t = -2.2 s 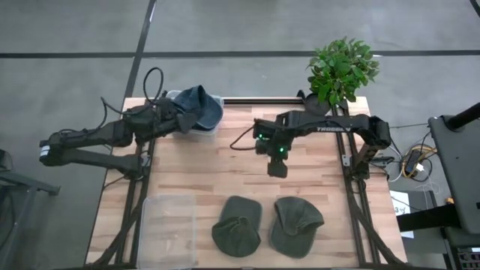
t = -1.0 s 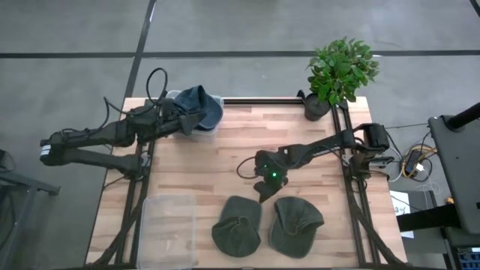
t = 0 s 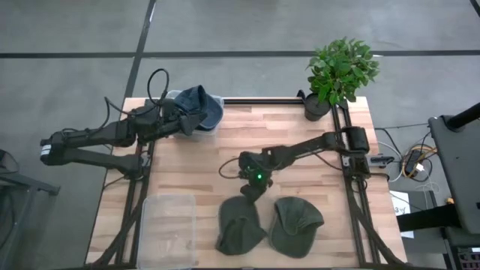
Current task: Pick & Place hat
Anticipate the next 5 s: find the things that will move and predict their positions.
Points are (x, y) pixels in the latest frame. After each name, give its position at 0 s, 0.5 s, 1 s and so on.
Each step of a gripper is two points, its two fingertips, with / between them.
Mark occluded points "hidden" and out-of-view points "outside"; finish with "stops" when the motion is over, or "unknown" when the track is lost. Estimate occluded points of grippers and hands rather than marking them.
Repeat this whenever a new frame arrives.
dark green baseball cap: (239, 227) (232, 192) (235, 158) (227, 135) (222, 140) (216, 145) (180, 166) (151, 195) (154, 216) (162, 221) (168, 222)
clear plastic bin: (168, 232) (168, 232) (168, 232) (168, 232) (168, 232) (168, 232) (168, 232) (168, 232) (168, 232) (169, 225) (170, 220)
robot's left gripper: (203, 112)/(206, 113) (205, 116)/(207, 117) (208, 124)/(210, 127) (210, 126)/(212, 129) (213, 127)/(213, 127) (200, 125)/(200, 125) (173, 142)/(173, 142) (154, 175)/(154, 175) (159, 191)/(160, 191) (161, 194)/(161, 194) (163, 191)/(169, 192)
robot's right gripper: (249, 205)/(249, 205) (245, 177)/(245, 177) (250, 148)/(251, 148) (247, 125)/(247, 125) (247, 126)/(247, 126) (242, 117)/(245, 113) (244, 117)/(248, 109) (246, 113)/(249, 104) stops

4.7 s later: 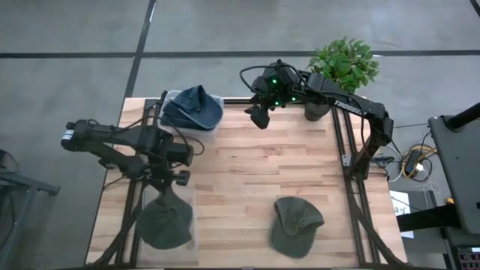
dark green baseball cap: (295, 227) (295, 227) (295, 227) (295, 227) (295, 227) (295, 227) (296, 227) (296, 227) (290, 221) (283, 207) (283, 173)
robot's left gripper: (163, 192)/(165, 193) (166, 189)/(174, 190) (207, 161)/(212, 161) (221, 155)/(225, 157) (234, 149)/(238, 150) (237, 141)/(240, 145) (239, 134)/(241, 139) (239, 134)/(242, 138) (239, 134)/(242, 139) (239, 135)/(242, 140) (239, 143)/(241, 147)
robot's right gripper: (245, 112)/(249, 103) (250, 117)/(253, 108) (271, 145)/(270, 136) (287, 167)/(285, 158) (312, 185)/(312, 177) (324, 210)/(332, 205) (315, 236)/(325, 234) (306, 248)/(316, 245) (306, 242)/(306, 242) (297, 224)/(298, 224) (289, 195)/(289, 195)

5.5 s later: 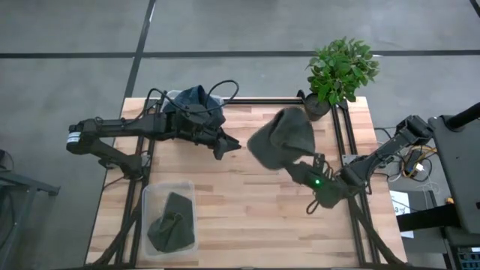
dark green baseball cap: (283, 139) (285, 118) (287, 98) (288, 81) (283, 82) (278, 84) (274, 83) (257, 94) (235, 127) (225, 153) (226, 160)
robot's left gripper: (238, 142)/(240, 146) (243, 126)/(246, 129) (250, 112)/(253, 115) (255, 107)/(256, 110) (254, 107)/(255, 110) (255, 110)/(255, 110) (253, 108)/(253, 108) (235, 109)/(235, 109) (209, 132)/(209, 132) (198, 155)/(198, 155) (200, 160)/(200, 160)
robot's right gripper: (281, 162)/(281, 162) (287, 130)/(287, 130) (288, 113)/(288, 113) (273, 104)/(273, 104) (269, 104)/(269, 104) (264, 107)/(264, 107) (261, 110)/(262, 110) (240, 149)/(242, 144) (247, 146)/(247, 140) (255, 127)/(261, 119) (235, 150)/(240, 140)

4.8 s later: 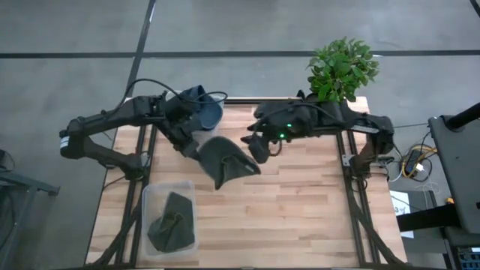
dark green baseball cap: (226, 161) (225, 159) (225, 156) (224, 149) (220, 128) (216, 112) (213, 116) (207, 122) (163, 155) (161, 183) (166, 201)
robot's left gripper: (200, 160)/(200, 160) (200, 160)/(200, 160) (202, 158)/(202, 159) (203, 146)/(204, 148) (185, 108)/(187, 110) (180, 100)/(182, 102) (189, 102)/(190, 104) (183, 112)/(183, 112) (153, 135)/(154, 134) (154, 158)/(154, 158) (158, 178)/(159, 178)
robot's right gripper: (242, 140)/(248, 130) (234, 154)/(239, 144) (237, 146)/(237, 146) (236, 140)/(236, 140) (239, 121)/(239, 121) (232, 102)/(232, 102) (229, 102)/(229, 102) (227, 102)/(230, 100) (239, 102)/(247, 94) (246, 100)/(253, 92) (246, 98)/(253, 90)

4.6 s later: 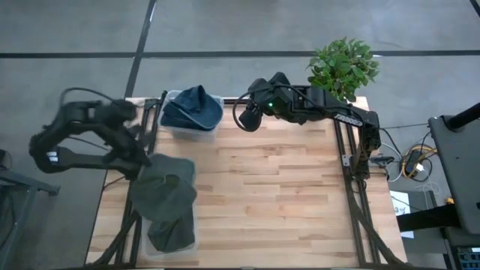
dark green baseball cap: (163, 188) (167, 205) (170, 209) (170, 207) (169, 206) (169, 206) (169, 207) (167, 211) stops
robot's left gripper: (155, 164)/(155, 164) (159, 180)/(159, 180) (164, 184)/(166, 184) (157, 187)/(161, 188) (158, 178)/(161, 178) (182, 158)/(185, 159) (194, 162)/(195, 166) (178, 173)/(179, 176) (176, 176)/(177, 180) (183, 170)/(184, 174) (193, 151)/(193, 155)
robot's right gripper: (246, 100)/(253, 92) (247, 98)/(253, 89) (247, 97)/(254, 87) (246, 96)/(253, 87) (234, 123)/(237, 113) (237, 143)/(240, 135) (237, 153)/(241, 145) (235, 152)/(240, 144) (234, 151)/(239, 143) (235, 151)/(238, 143) (230, 151)/(230, 141)

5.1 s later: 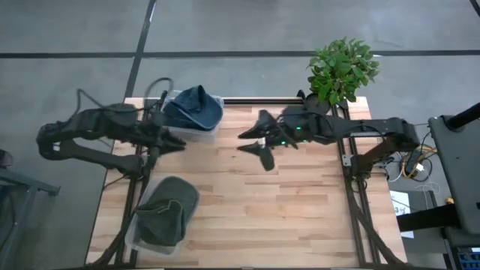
robot's left gripper: (187, 145)/(186, 148) (161, 139)/(161, 143) (166, 148)/(164, 152) (171, 155)/(169, 159) (183, 158)/(182, 162) (187, 159)/(186, 163) stops
robot's right gripper: (235, 148)/(236, 138) (273, 137)/(275, 128) (290, 153)/(289, 143) (297, 158)/(296, 148) (297, 162)/(296, 153) stops

